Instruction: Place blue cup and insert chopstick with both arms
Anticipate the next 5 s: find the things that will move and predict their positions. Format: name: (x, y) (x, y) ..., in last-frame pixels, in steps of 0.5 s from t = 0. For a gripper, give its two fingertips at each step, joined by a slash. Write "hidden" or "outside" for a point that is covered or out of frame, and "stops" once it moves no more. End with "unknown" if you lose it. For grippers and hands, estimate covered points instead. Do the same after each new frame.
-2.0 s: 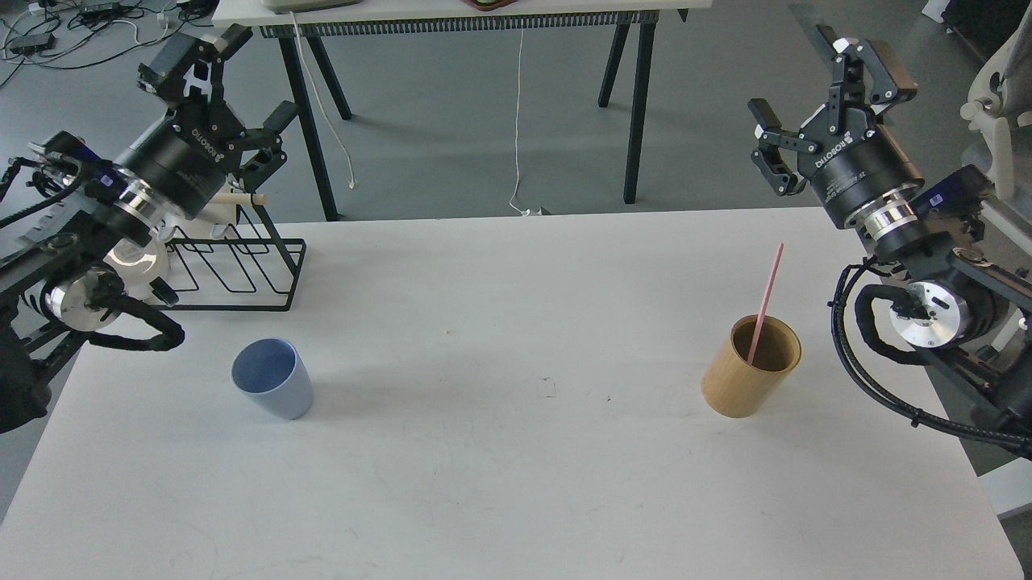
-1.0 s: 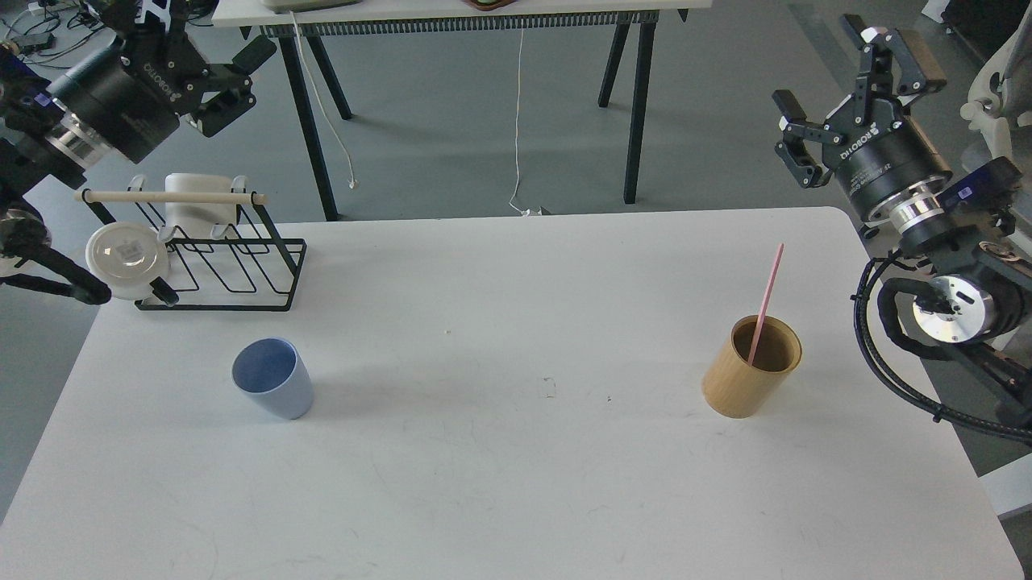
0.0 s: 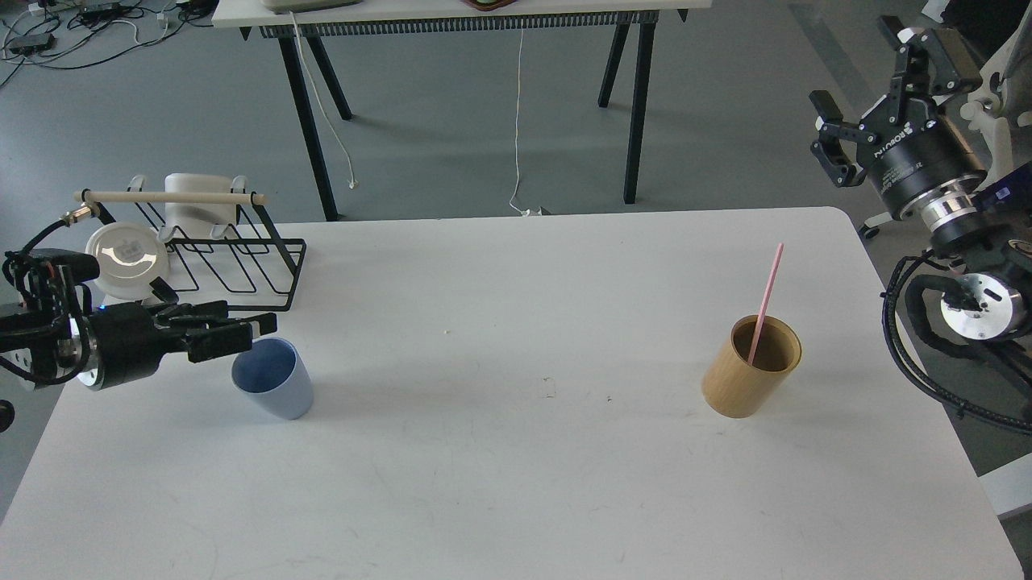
blue cup: (273, 379) (273, 379) (273, 379) (273, 378) (281, 363) (393, 307) (465, 335) (475, 345) (499, 354) (503, 362) (503, 362)
robot's left gripper: (269, 319)/(222, 307) (260, 337)/(212, 327) (262, 352)/(223, 343) (256, 353)/(229, 347) (245, 348)/(245, 348) (344, 292)/(344, 292) (447, 307)/(447, 307) (463, 316)/(463, 316) (488, 326)/(485, 322) (496, 335)/(484, 318) (531, 267)/(492, 245)
robot's right gripper: (883, 23)/(820, 91) (883, 24)/(820, 92) (888, 31)/(826, 98) (889, 34)/(827, 101) (899, 35)/(836, 102) (988, 8)/(914, 76) outside/(982, 85) outside/(977, 93) outside/(969, 93) (1030, 33)/(957, 96) (1004, 41)/(943, 107)

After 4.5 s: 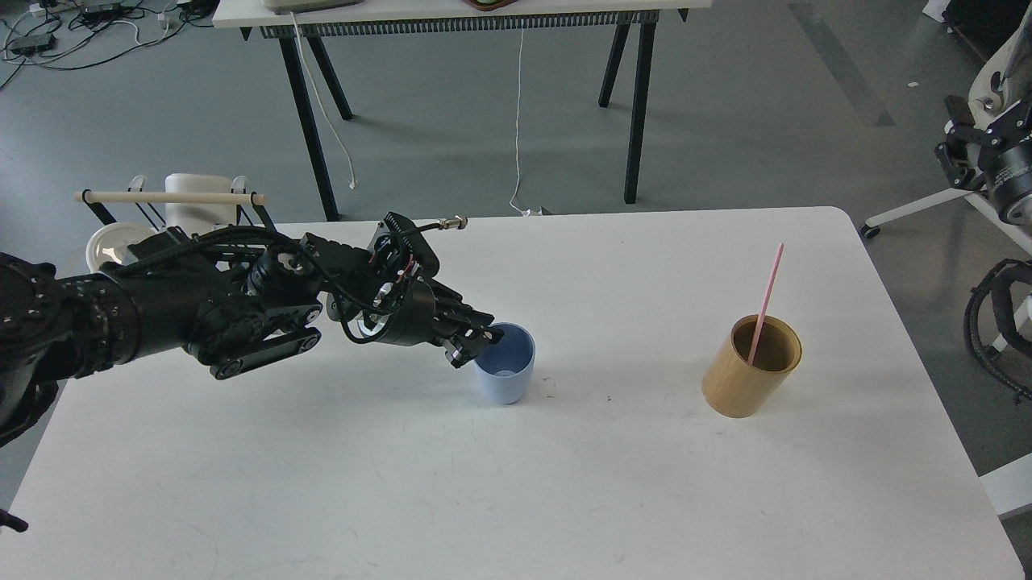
pink chopstick: (761, 319) (761, 319) (761, 319) (761, 319) (761, 319) (769, 312) (775, 280) (757, 166) (576, 182) (501, 244) (482, 267)
robot's left gripper: (496, 335)/(484, 317) (531, 262)/(491, 242) (483, 65)/(481, 119) (355, 16)/(382, 82) (353, 20)/(381, 86) (355, 21)/(383, 87) (356, 30)/(382, 95) (317, 87)/(342, 147) (275, 109)/(300, 168) stops
robot's right gripper: (1030, 33)/(956, 96) (1004, 41)/(944, 107) (864, 176)/(896, 194) (781, 279)/(822, 273) (754, 256)/(776, 255) (760, 256)/(761, 256) (798, 227)/(798, 227) (813, 74)/(813, 74) (572, 95)/(572, 95) (485, 180)/(485, 180) (468, 198)/(468, 198)

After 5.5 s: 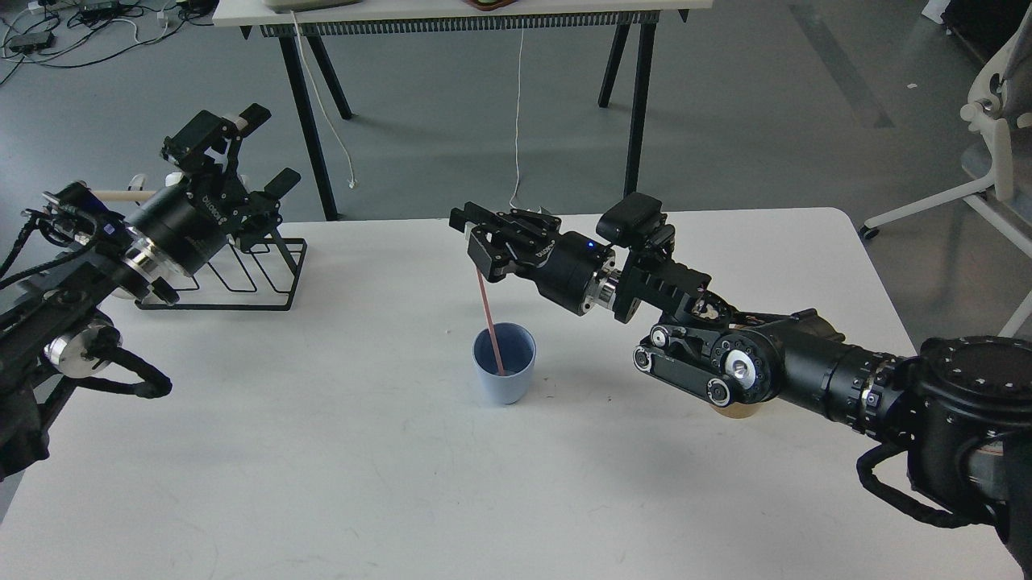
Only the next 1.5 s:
pink chopstick: (485, 300) (482, 324) stops
robot's right gripper: (448, 229)/(482, 211) (492, 162)/(536, 150) (731, 20)/(722, 74) (776, 106)/(735, 171)

